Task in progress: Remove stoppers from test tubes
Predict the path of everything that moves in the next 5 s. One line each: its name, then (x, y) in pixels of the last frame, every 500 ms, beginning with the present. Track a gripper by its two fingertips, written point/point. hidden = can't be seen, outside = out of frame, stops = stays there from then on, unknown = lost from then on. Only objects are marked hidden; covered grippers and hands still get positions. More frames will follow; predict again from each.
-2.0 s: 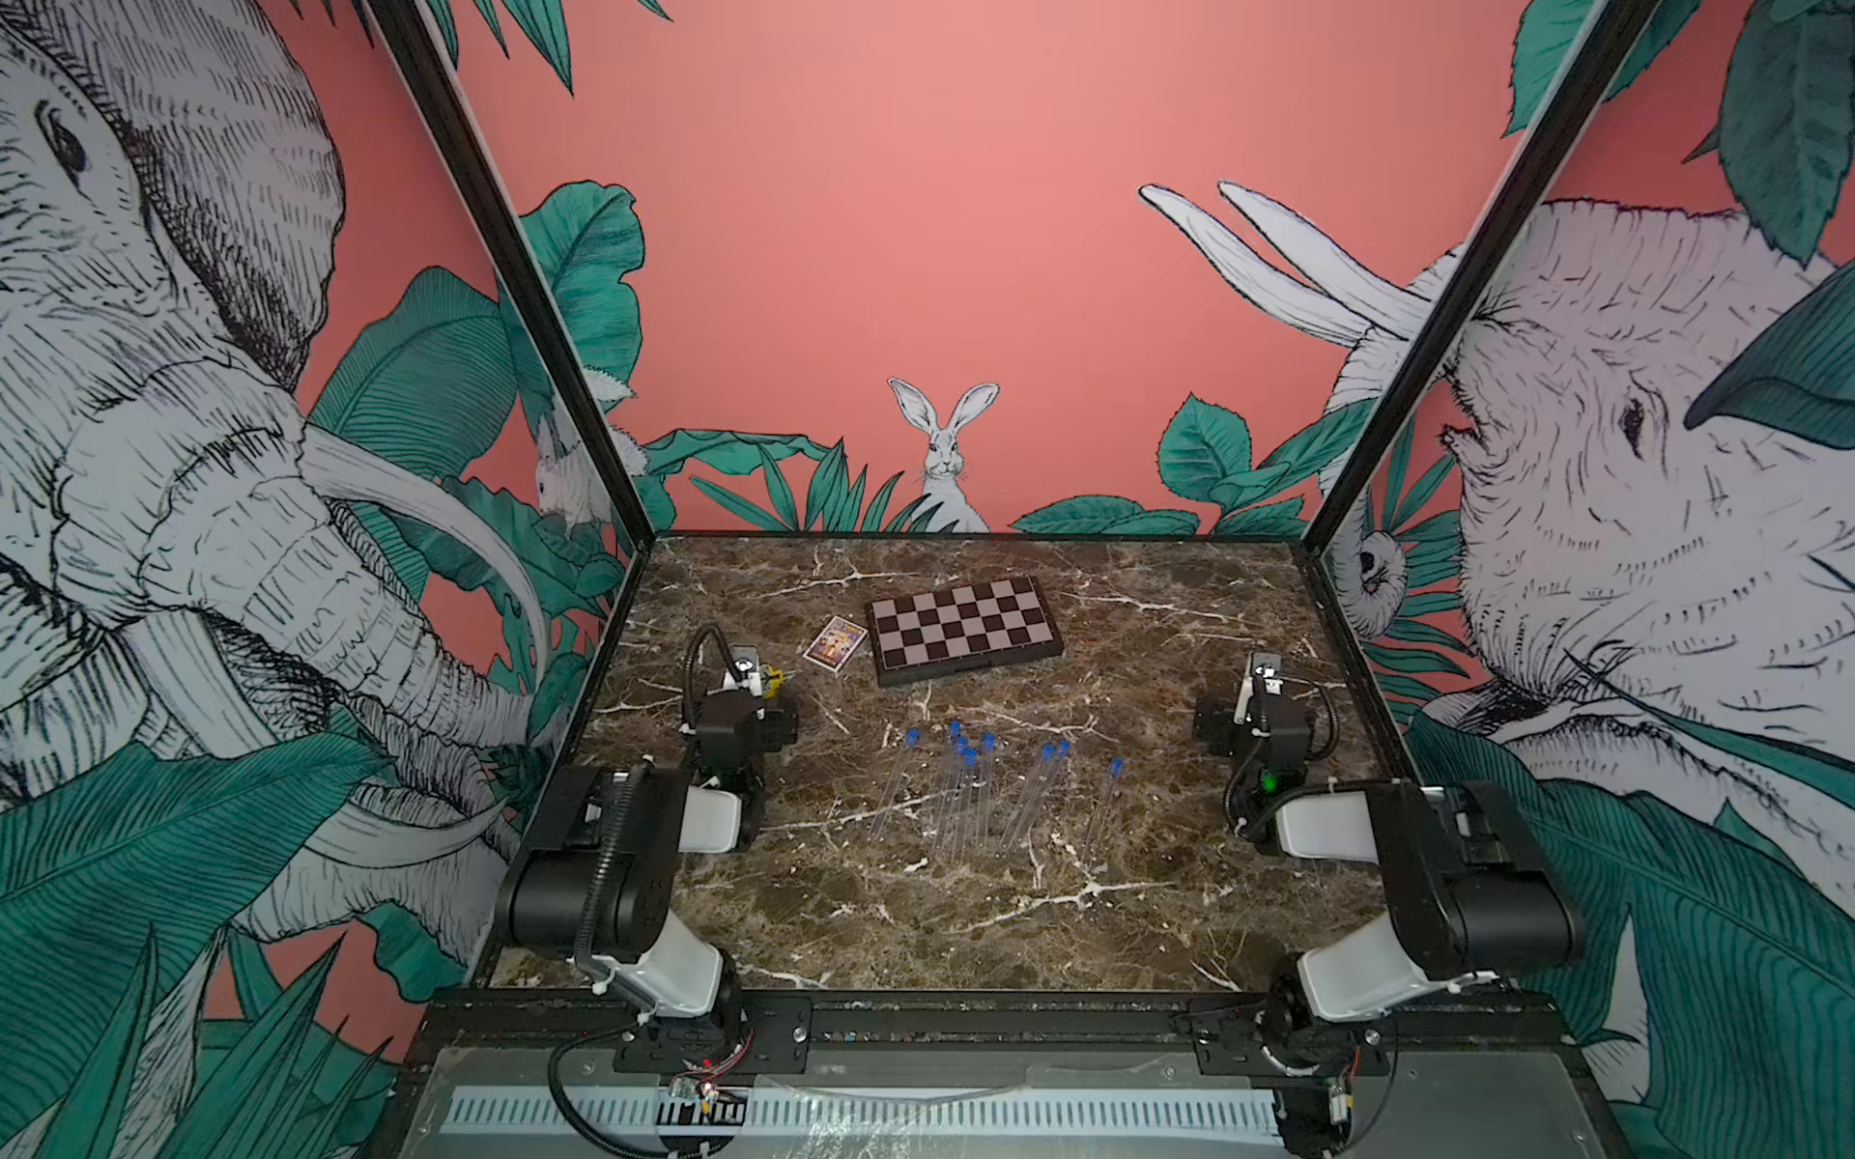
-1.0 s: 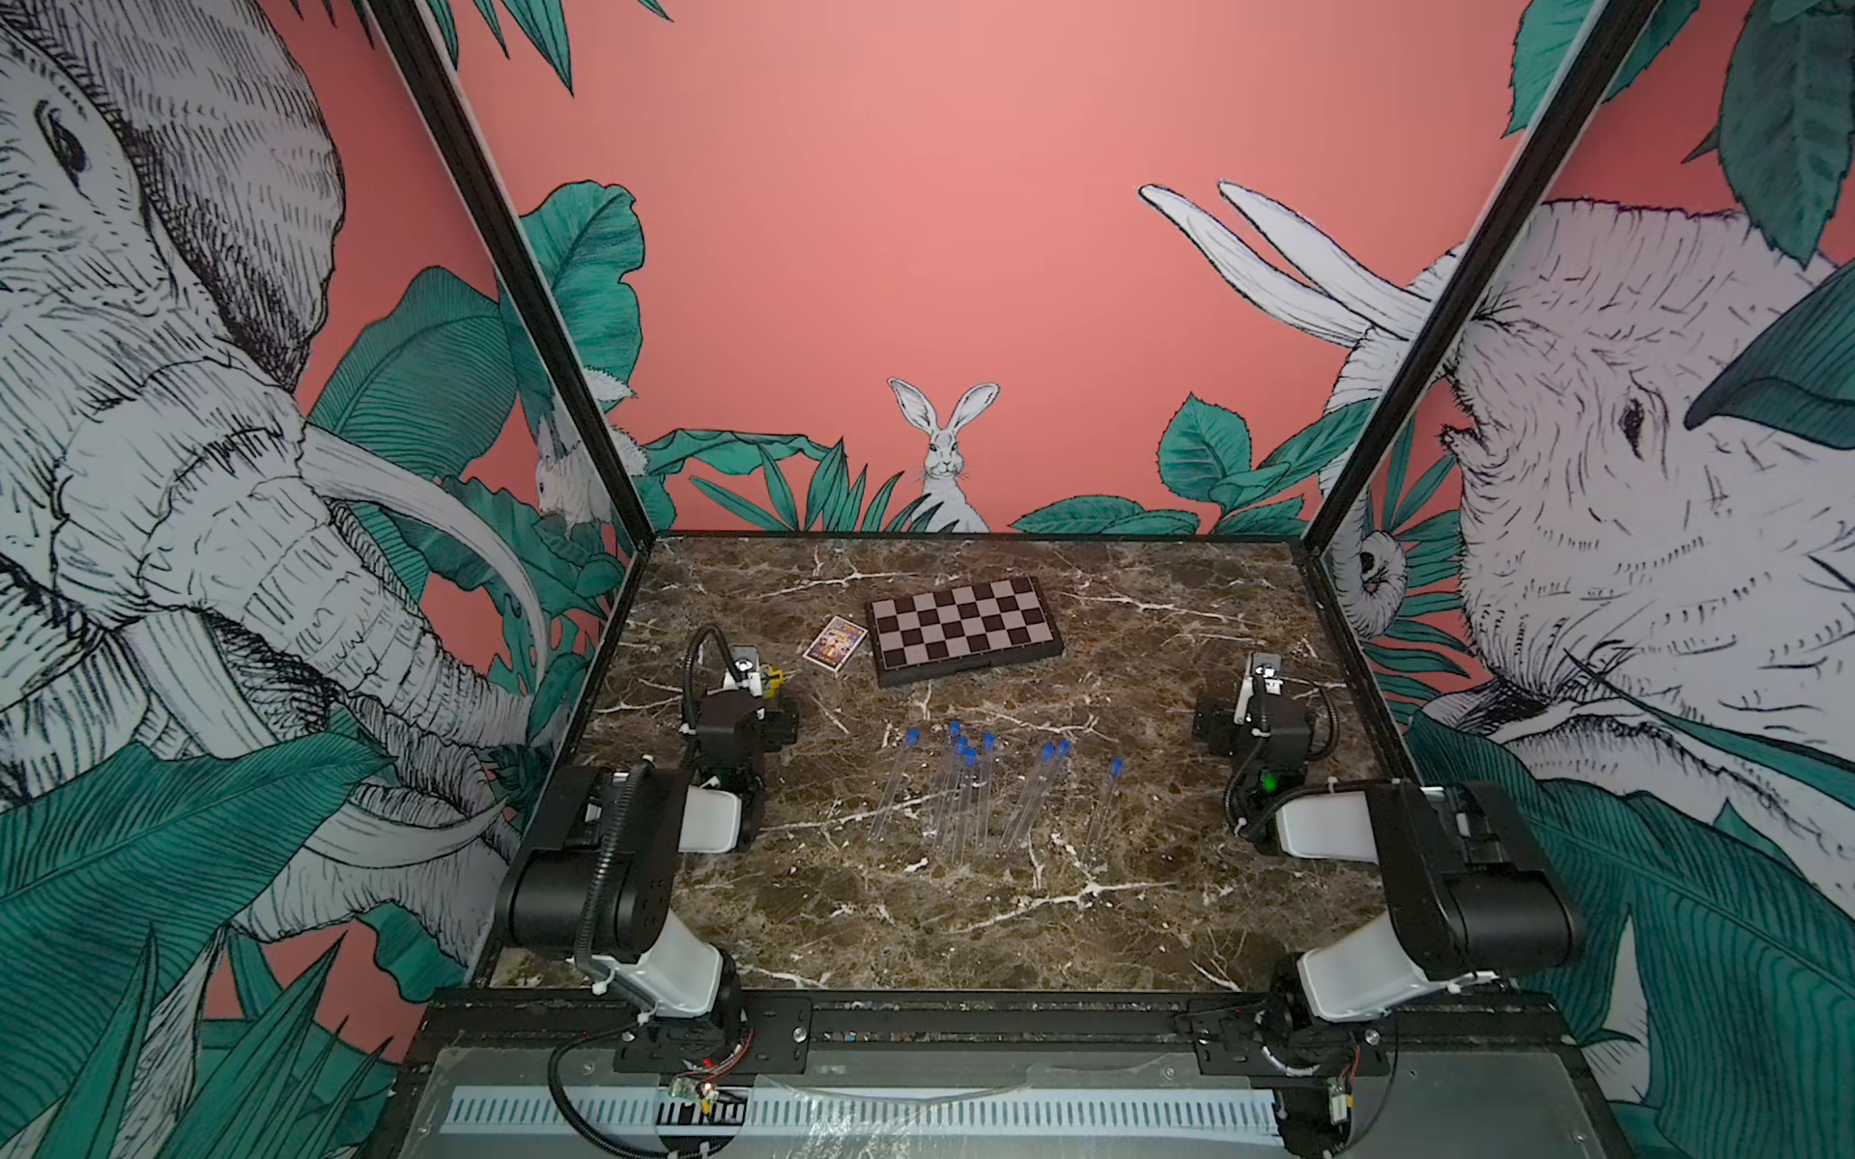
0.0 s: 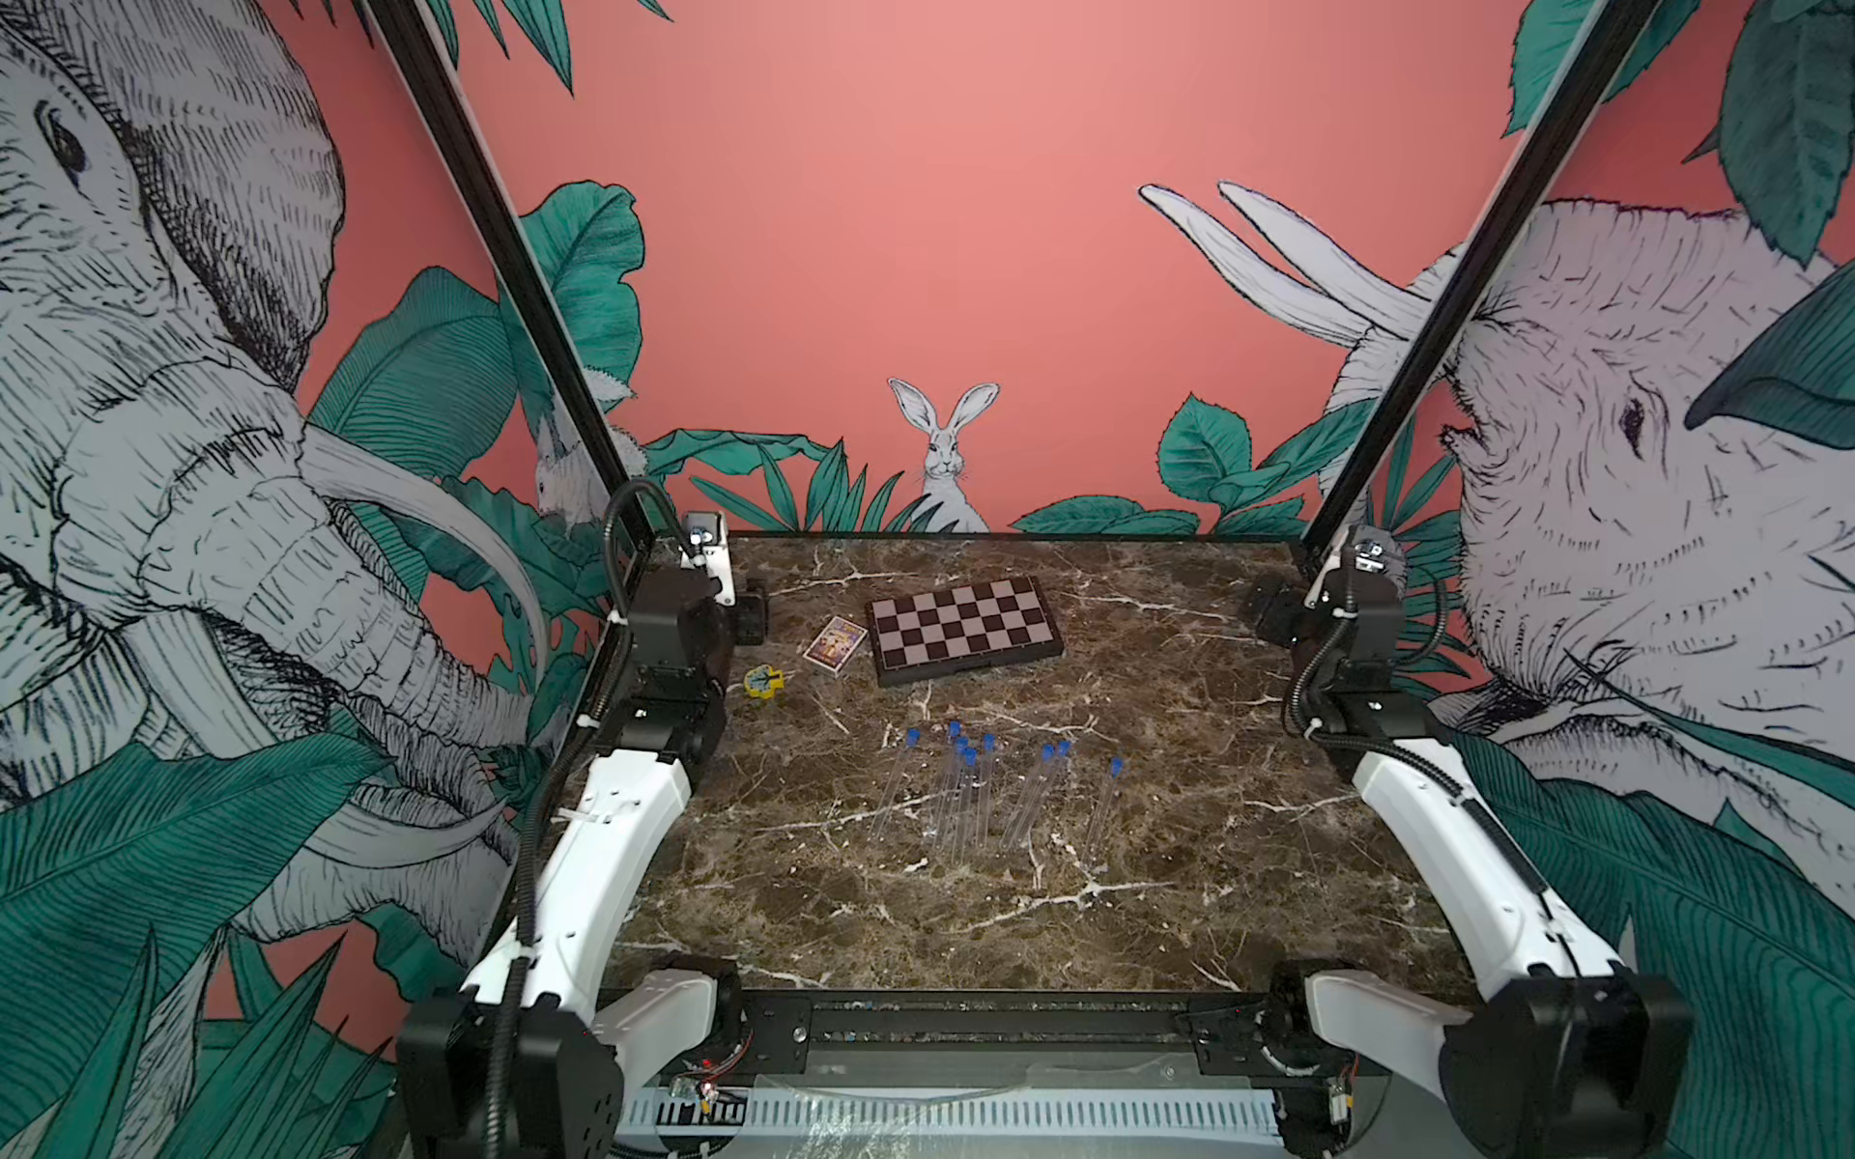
clear test tube: (907, 777) (907, 777) (907, 777) (907, 777) (907, 777) (907, 777) (907, 777) (912, 764) (982, 724) (1016, 706) (1024, 704)
blue stopper: (910, 733) (910, 733) hidden hidden hidden hidden hidden hidden (1032, 669) (1042, 665) (1050, 664)
robot's left gripper: (703, 569)/(757, 571) (818, 694)/(852, 705) (884, 762)/(906, 769) (890, 775)/(912, 781) (886, 777)/(907, 783) (886, 787)/(900, 791) (886, 788)/(898, 791) (887, 783)/(895, 785) (964, 718)/(970, 722) (1013, 721)/(1019, 725) (1025, 719)/(1032, 723)
robot's right gripper: (1261, 574)/(1342, 600) (1161, 690)/(1231, 711) (1160, 719)/(1215, 738) (1153, 721)/(1205, 741) (1153, 720)/(1205, 741) (1153, 726)/(1204, 746) (1151, 725)/(1204, 746) (1147, 722)/(1199, 743) (1064, 704)/(1106, 711) (1025, 688)/(1064, 691) (1024, 679)/(1051, 684)

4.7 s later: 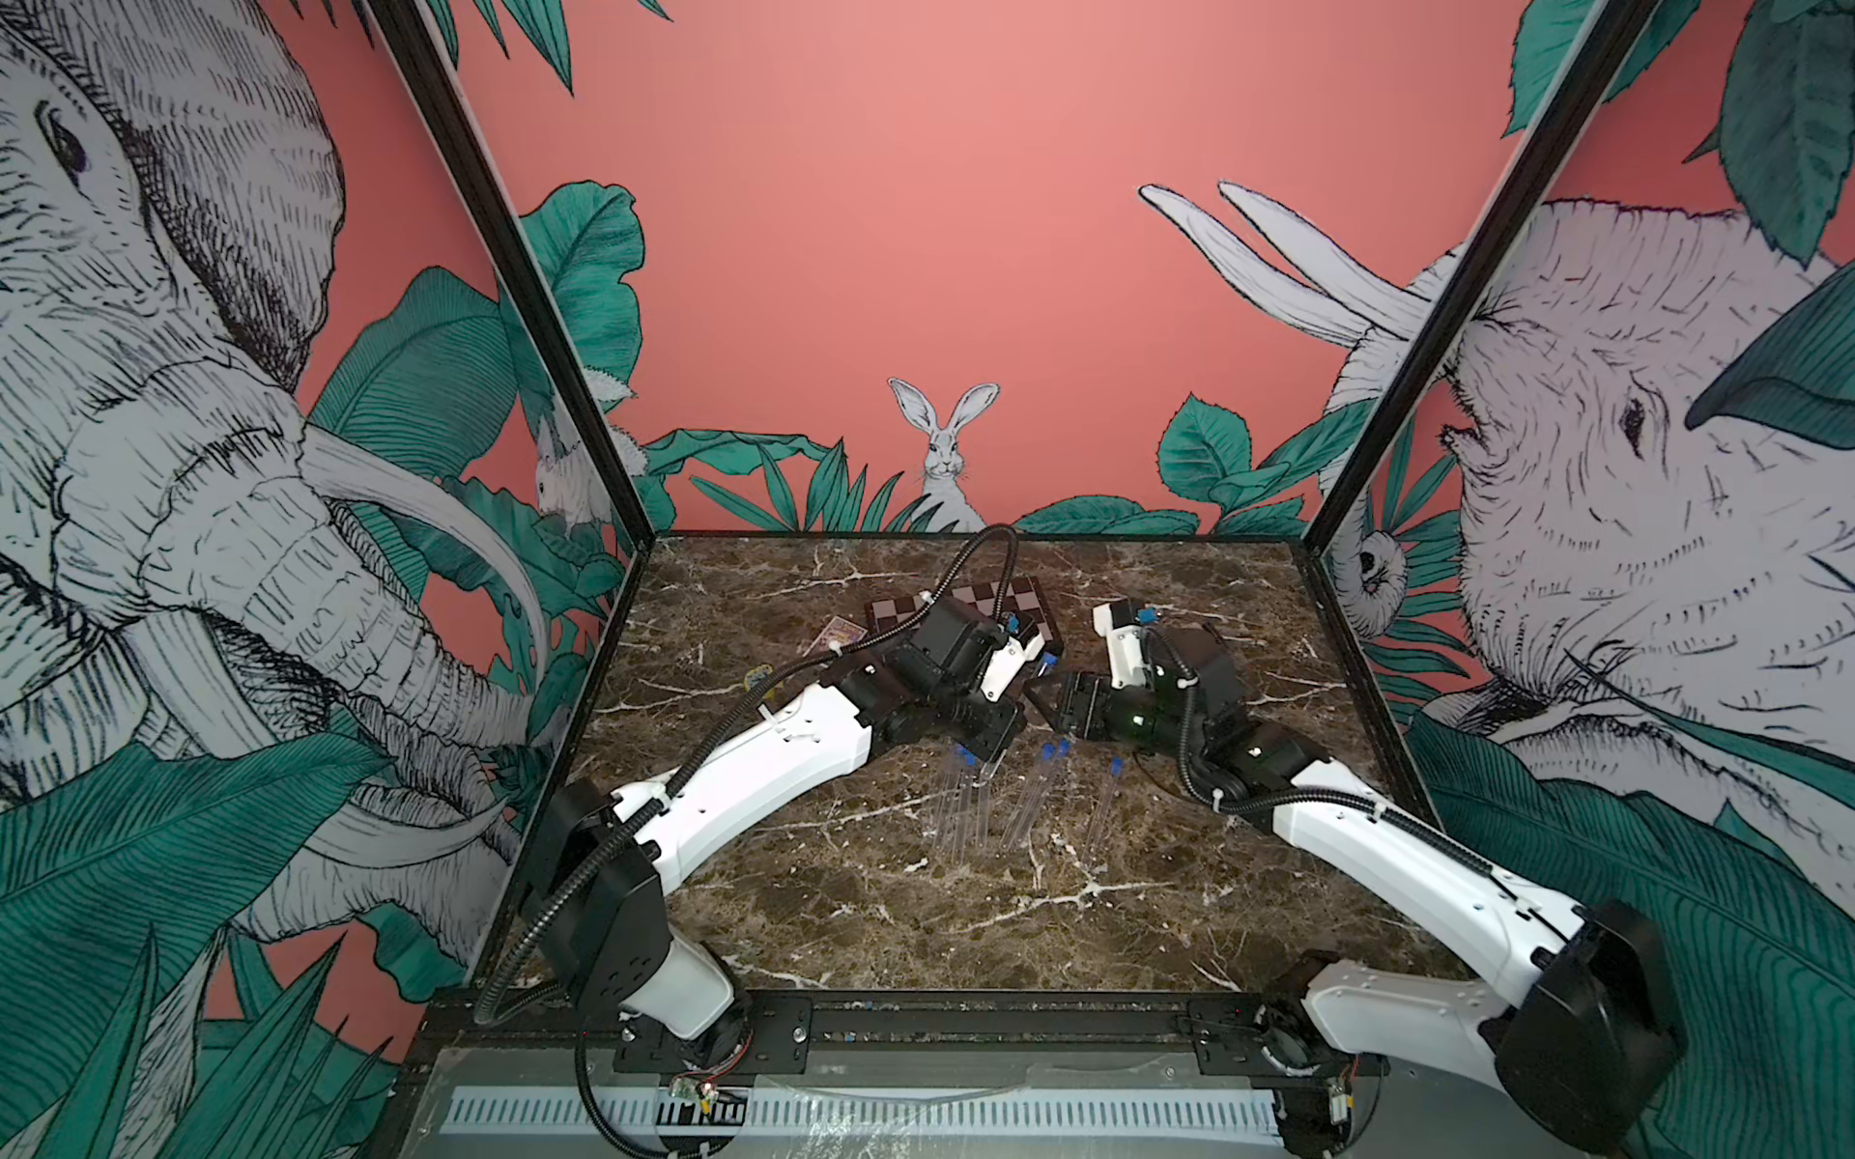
blue stopper: (1046, 664) (1052, 664) (1055, 668) (1065, 677) (1080, 683) (1078, 690) (1090, 680) (1090, 666) (1087, 670) (1087, 668) hidden
robot's left gripper: (1016, 721)/(1022, 725) (1026, 719)/(1034, 724) (1028, 717)/(1037, 723) (1017, 710)/(1045, 732) (1012, 704)/(1044, 738) (1037, 712)/(1057, 738) (1055, 723)/(1061, 731) stops
robot's right gripper: (1024, 688)/(1061, 691) (1027, 672)/(1045, 676) (1027, 670)/(1039, 674) (1044, 672)/(1051, 674) (1059, 668)/(1065, 670) (1053, 679)/(1060, 681) (1070, 668)/(1076, 671) (1079, 660)/(1107, 674) (1087, 638)/(1109, 653) (1071, 642)/(1085, 653) (1068, 638)/(1077, 646)

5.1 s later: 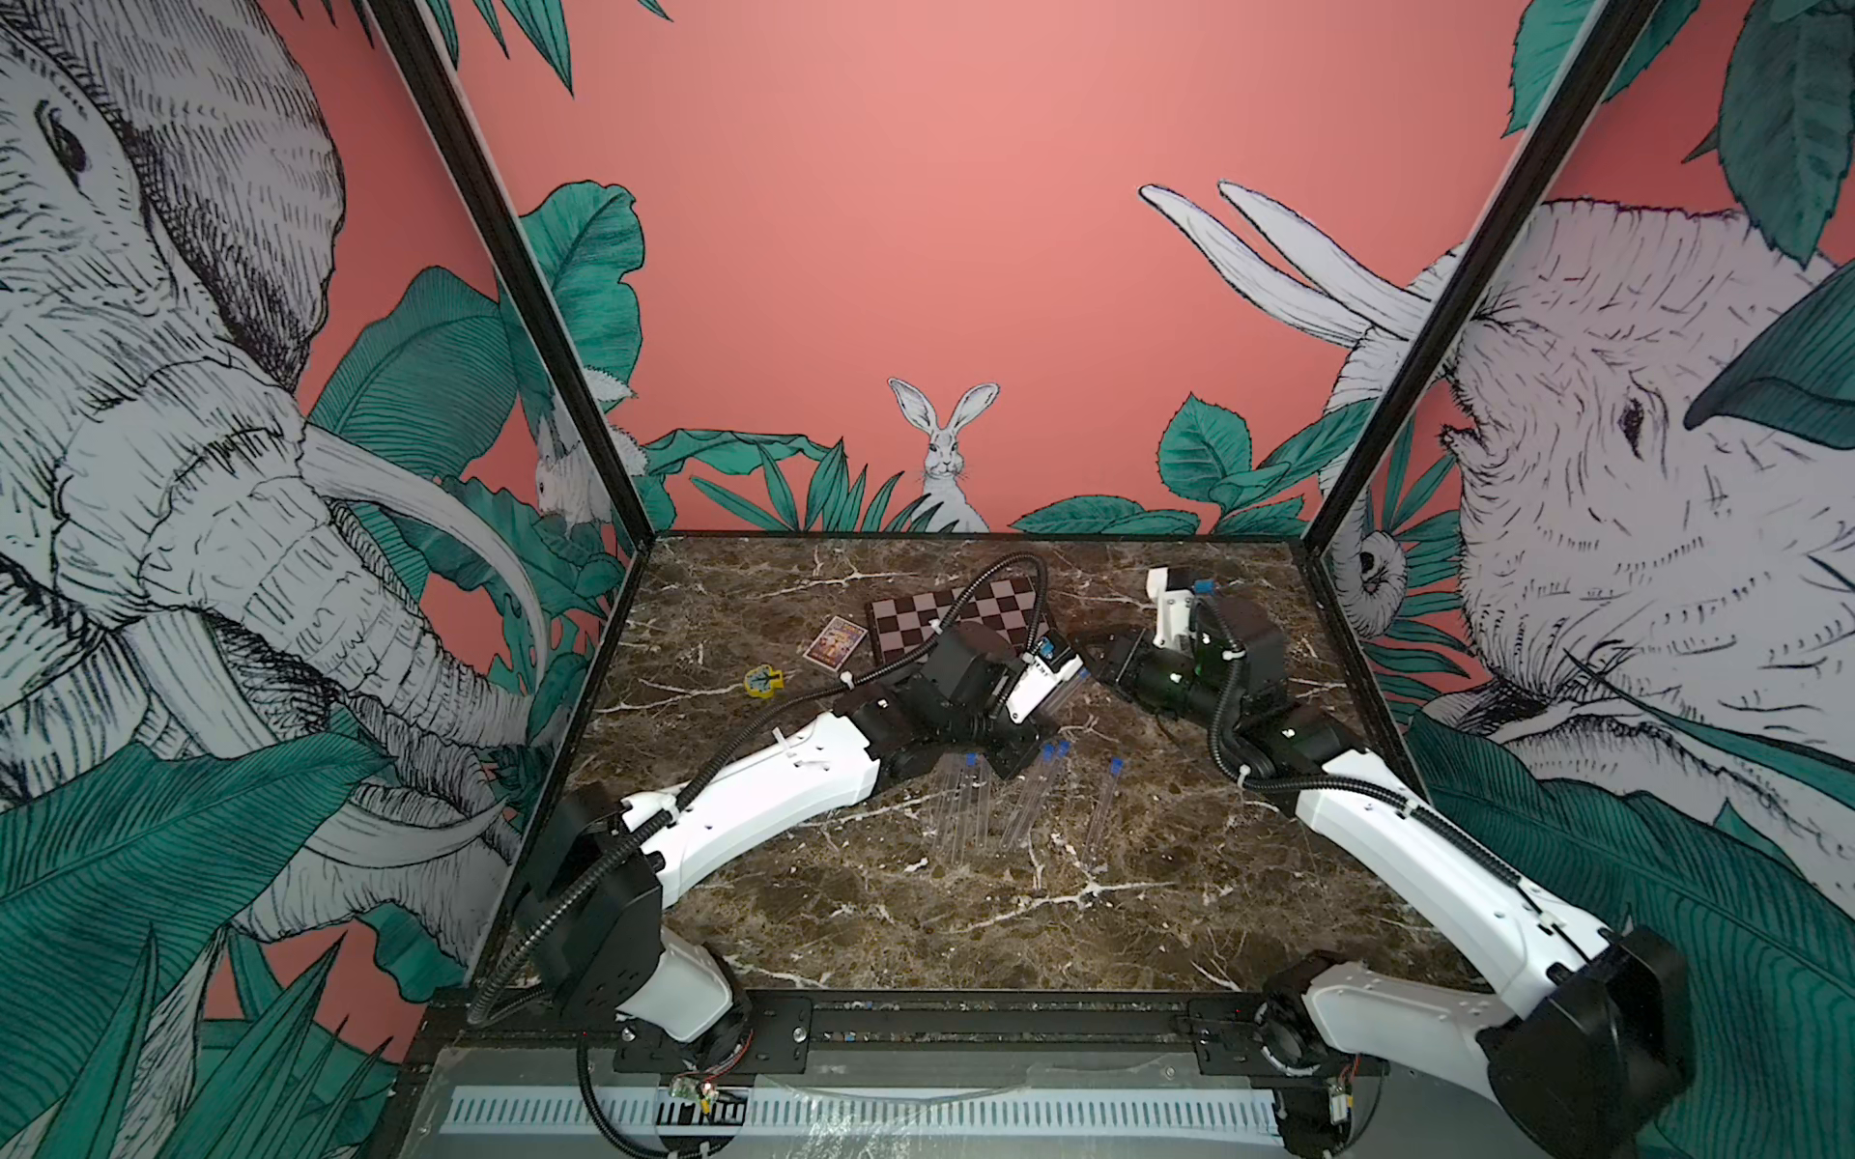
robot's right gripper: (1067, 637)/(1075, 644) (1063, 638)/(1070, 644) (1063, 637)/(1068, 641) (1063, 633)/(1068, 637) (1060, 640)/(1064, 645) (1067, 641)/(1072, 645) (1084, 623)/(1088, 627) (1133, 647)/(1140, 650) (1134, 702)/(1141, 705) stops

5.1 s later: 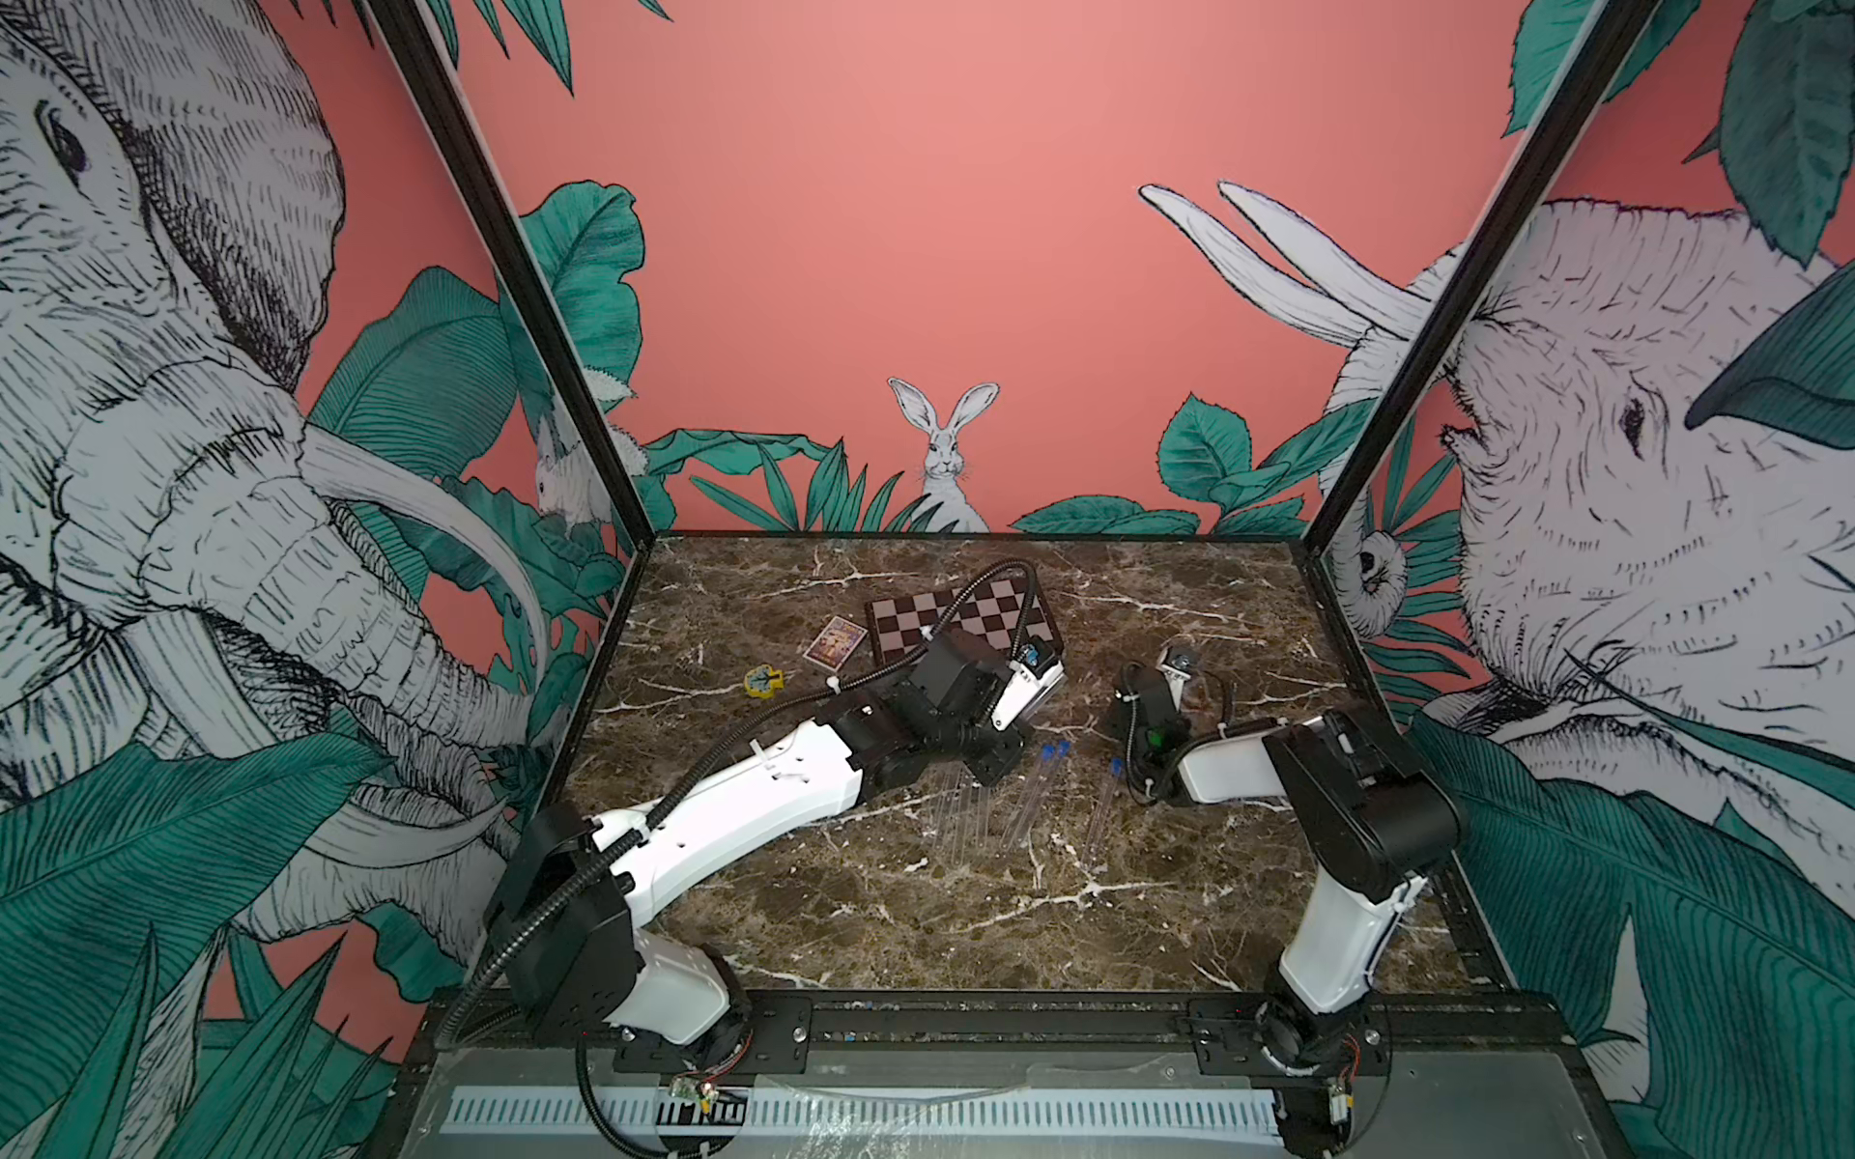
clear test tube: (1029, 710) (1010, 702) (975, 719) (940, 737) (904, 756) stops
robot's left gripper: (1025, 726)/(1031, 733) (1008, 720)/(1015, 727) (904, 723)/(912, 726) (885, 752)/(893, 754) (878, 759)/(888, 761) (874, 756)/(887, 759) (863, 751)/(888, 756) (899, 697)/(926, 705) (924, 759)/(943, 766) (921, 777)/(941, 785) (927, 780)/(942, 786)
robot's right gripper: (1128, 697)/(1150, 707) (1125, 662)/(1168, 680) (1166, 626)/(1218, 646) (1182, 653)/(1237, 674) stops

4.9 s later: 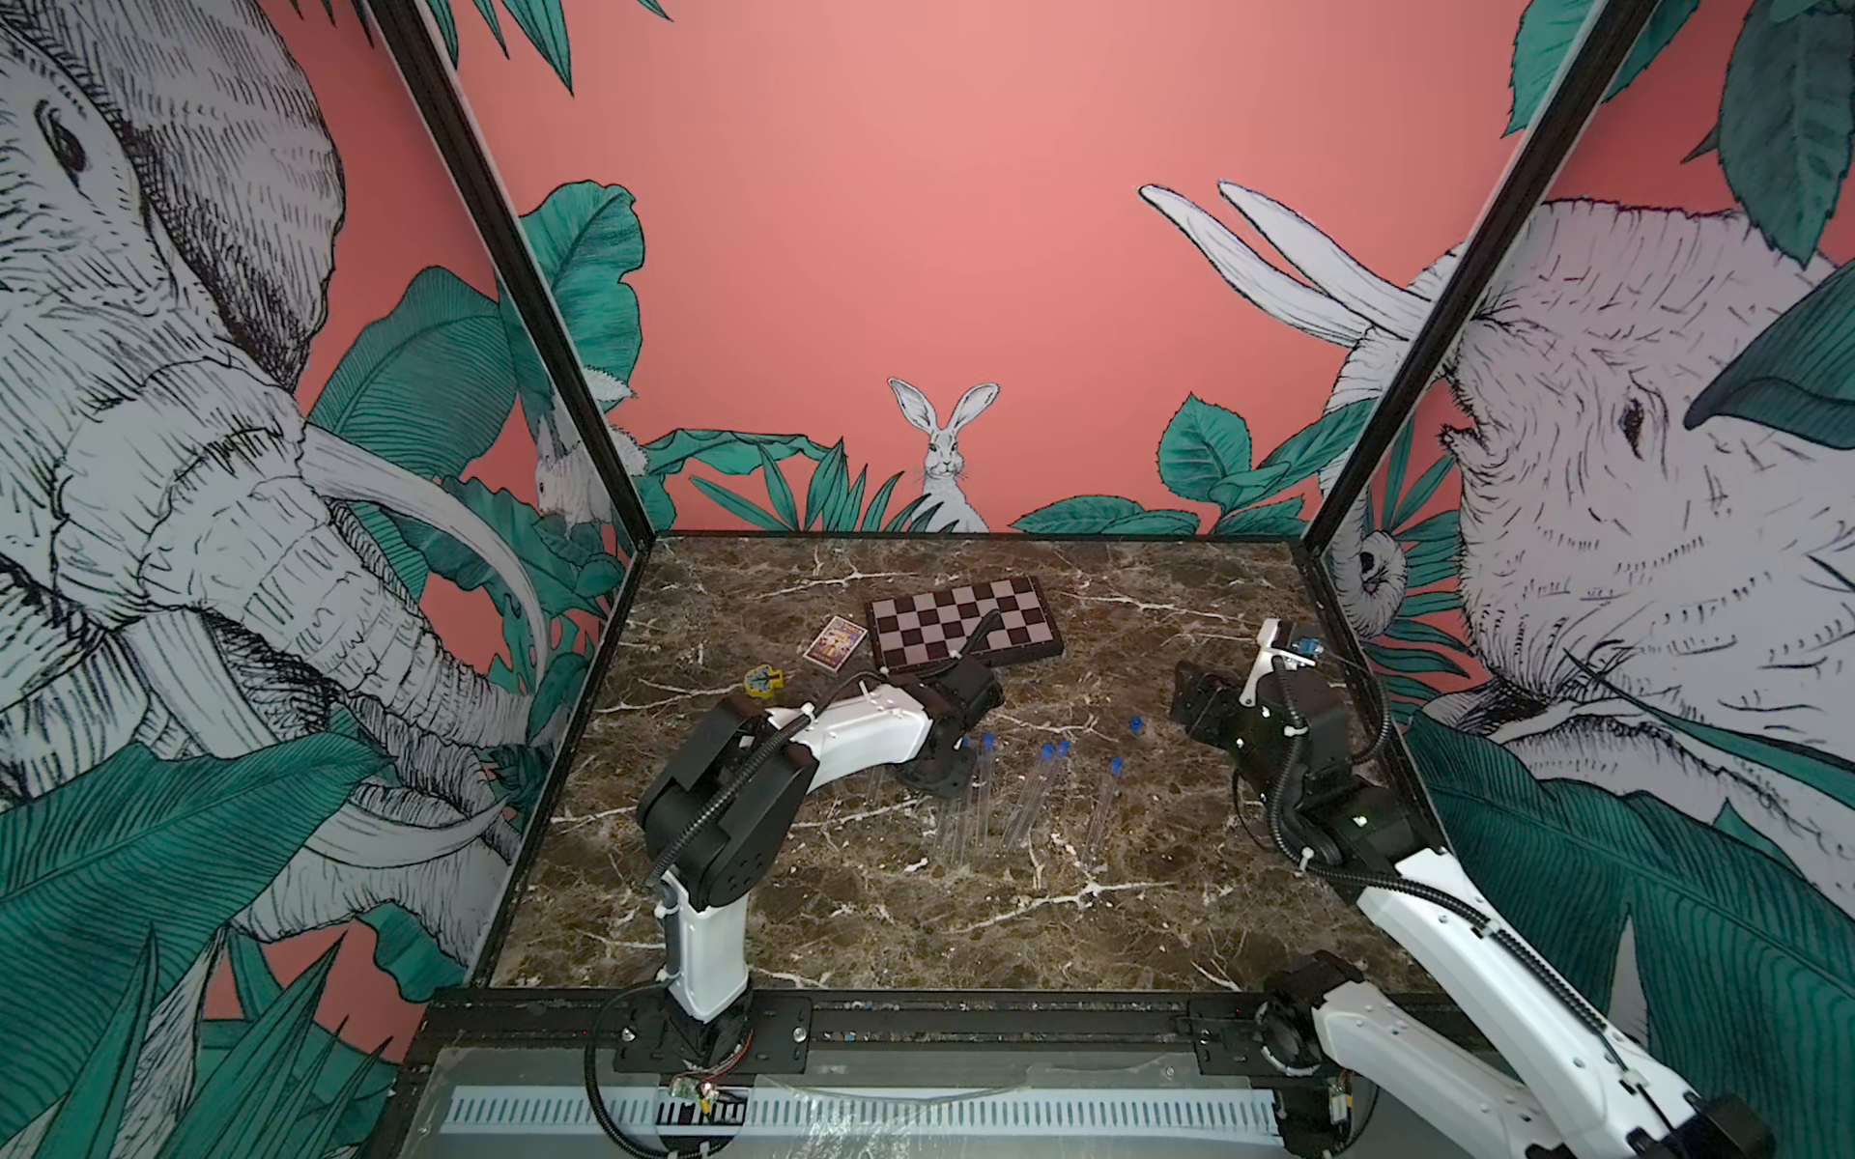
clear test tube with blue stopper: (948, 771) (950, 760) (974, 712) (1007, 684) (1017, 681) (1021, 680) (1032, 673) (1038, 672) (1038, 674) (1041, 677) (1048, 688)
robot's left gripper: (926, 780)/(942, 786) (930, 777)/(938, 781) (955, 713)/(962, 716) (1004, 709)/(1010, 713) (1017, 708)/(1024, 712) (1015, 705)/(1027, 712) (1010, 683)/(1042, 706) (1039, 693)/(1054, 705) (1046, 696)/(1052, 701) (1048, 705)/(1055, 711) (1063, 732)/(1069, 738)
robot's right gripper: (1181, 665)/(1235, 683) (1177, 666)/(1231, 684) (1102, 668)/(1144, 675) (1021, 663)/(1054, 662) (1021, 659)/(1042, 661) (1023, 654)/(1028, 655) (1037, 642)/(1043, 643) (1042, 641)/(1047, 642) (1043, 647)/(1049, 648) (1083, 632)/(1109, 640) (1080, 627)/(1097, 637)

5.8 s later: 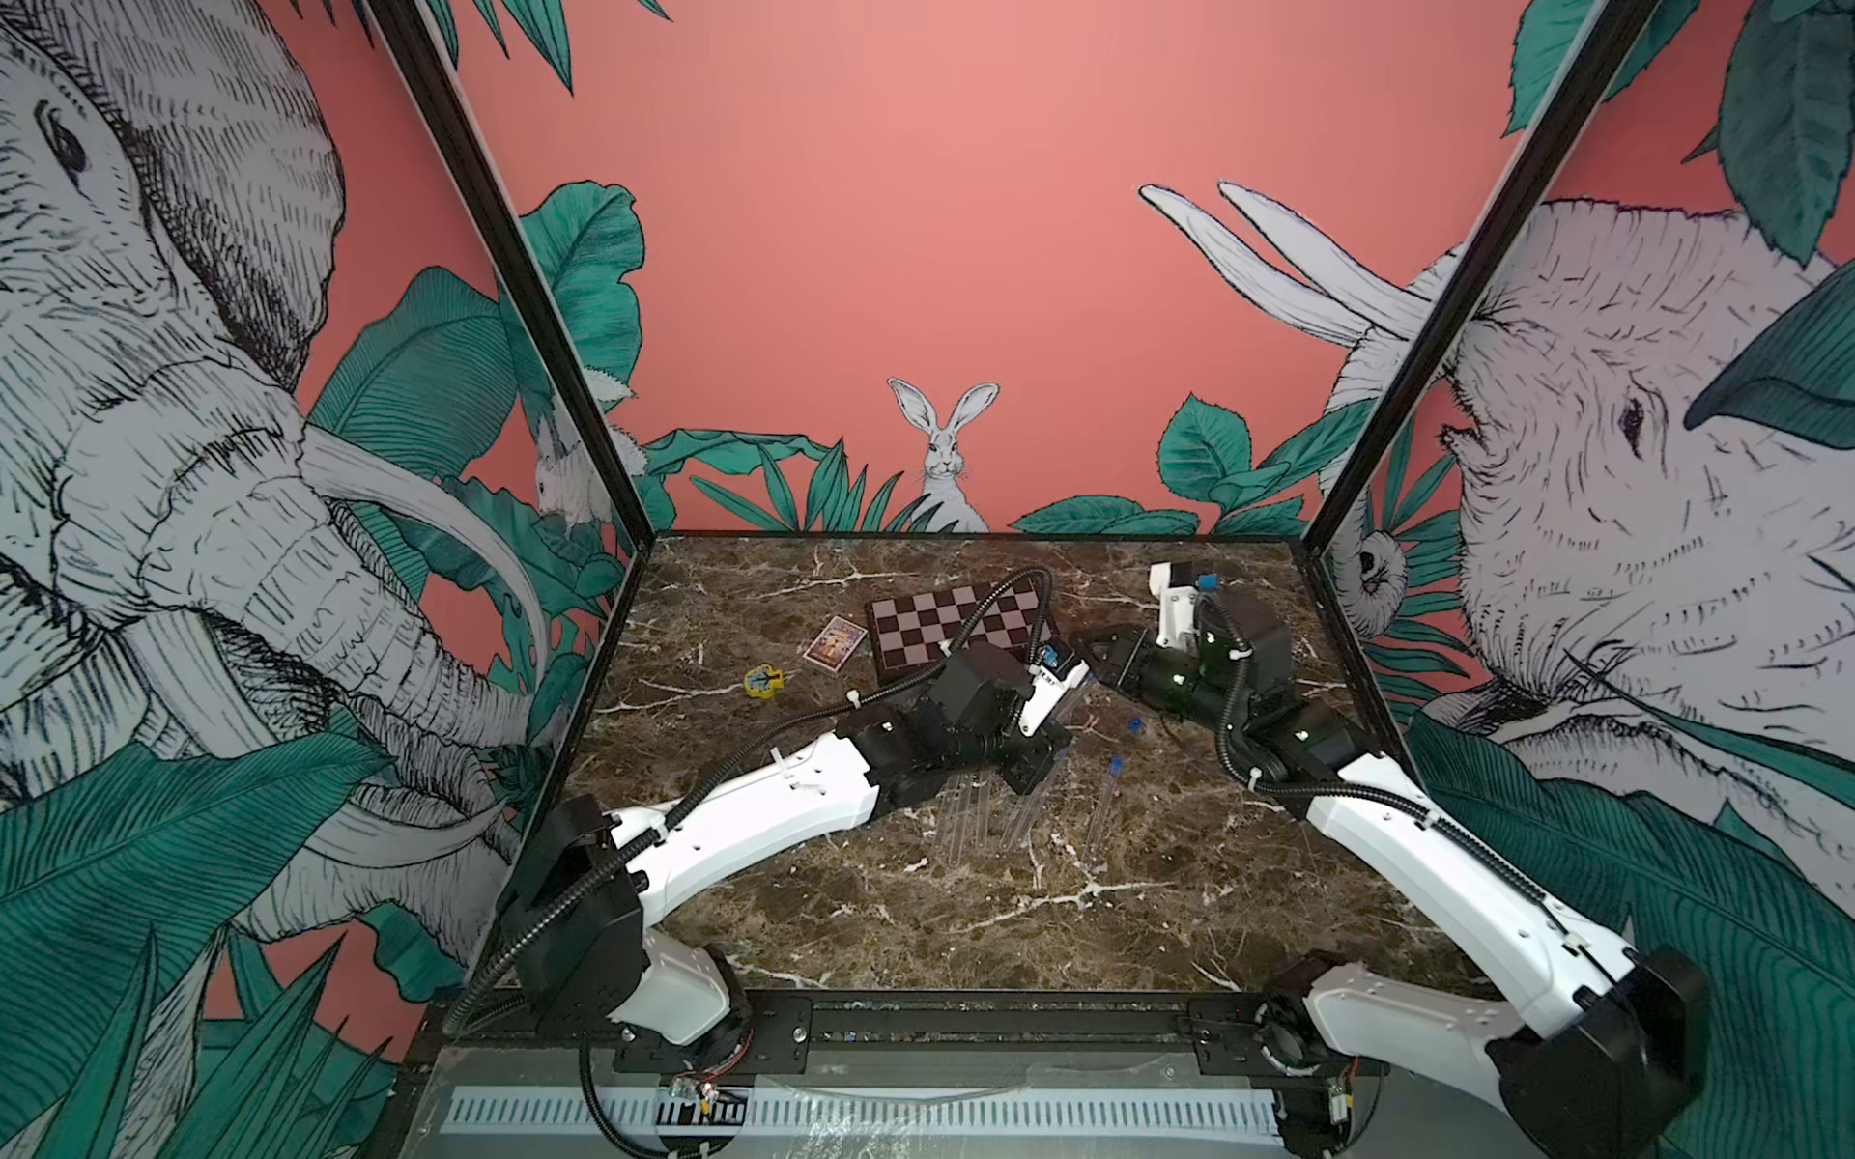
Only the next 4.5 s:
robot's right gripper: (1070, 637)/(1079, 643) (1069, 638)/(1078, 644) (1071, 639)/(1076, 642) (1077, 641)/(1081, 645) (1080, 643)/(1085, 647) (1085, 637)/(1090, 640) (1092, 630)/(1095, 634) (1093, 629)/(1096, 633) (1100, 630)/(1104, 633) (1130, 597)/(1130, 598)

